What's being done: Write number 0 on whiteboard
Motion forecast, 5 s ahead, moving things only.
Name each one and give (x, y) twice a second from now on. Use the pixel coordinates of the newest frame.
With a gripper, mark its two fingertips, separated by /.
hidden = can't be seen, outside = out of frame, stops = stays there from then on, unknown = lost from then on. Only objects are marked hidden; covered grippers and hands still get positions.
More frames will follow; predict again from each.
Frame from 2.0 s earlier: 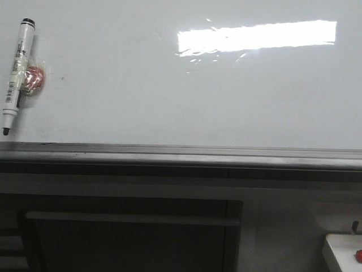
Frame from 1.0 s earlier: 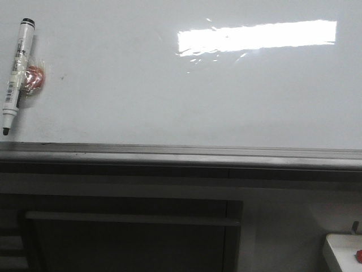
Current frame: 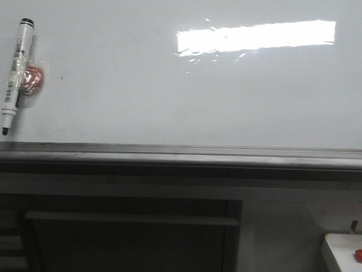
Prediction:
white marker with red magnet: (20, 75) (20, 75) (20, 75) (20, 75) (29, 75) (57, 55) (81, 42) (86, 53) (86, 59) (87, 64) (109, 64)
left gripper: outside outside outside (43, 105)/(25, 97) (40, 109)/(27, 102) (50, 101)/(38, 84) (64, 95)/(50, 67) (63, 99)/(47, 67) (57, 86)/(34, 47) (51, 74)/(21, 27) outside
right gripper: outside outside outside outside outside outside outside (122, 40)/(122, 20) (109, 40)/(112, 27) (96, 41)/(102, 34) (117, 45)/(122, 40)

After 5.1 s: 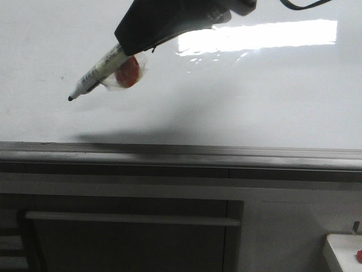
white marker with red magnet: (114, 64) (126, 69) (136, 19) (157, 38) (129, 71) (132, 70) (119, 89) (112, 77) (102, 69) (84, 55) (29, 45)
left gripper: outside outside outside outside outside outside (83, 145)/(69, 104) (109, 137)/(89, 98) (115, 124)/(90, 89) (100, 106)/(76, 81) (51, 81)/(33, 61)
right gripper: (121, 45)/(126, 41) (133, 51)/(141, 48) (145, 8)/(153, 8) (166, 20)/(174, 19) (134, 57)/(143, 53) (144, 44)/(150, 37) (133, 60)/(137, 50) (131, 42)/(134, 33) (119, 36)/(124, 27) (114, 30)/(128, 20) (123, 20)/(172, 6)

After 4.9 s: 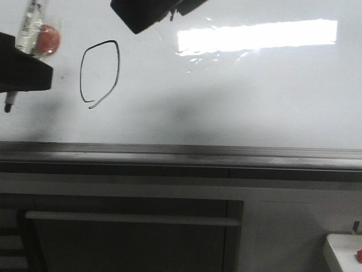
white marker with red magnet: (29, 40) (29, 62) (36, 69) (38, 73) stops
left gripper: (52, 78)/(31, 62) (48, 94)/(42, 56) (56, 96)/(51, 59) (63, 91)/(52, 56) outside outside outside outside outside outside outside
right gripper: (123, 20)/(171, 6) (123, 20)/(175, 7) (123, 23)/(175, 10) (125, 28)/(177, 15) outside outside outside outside outside outside outside

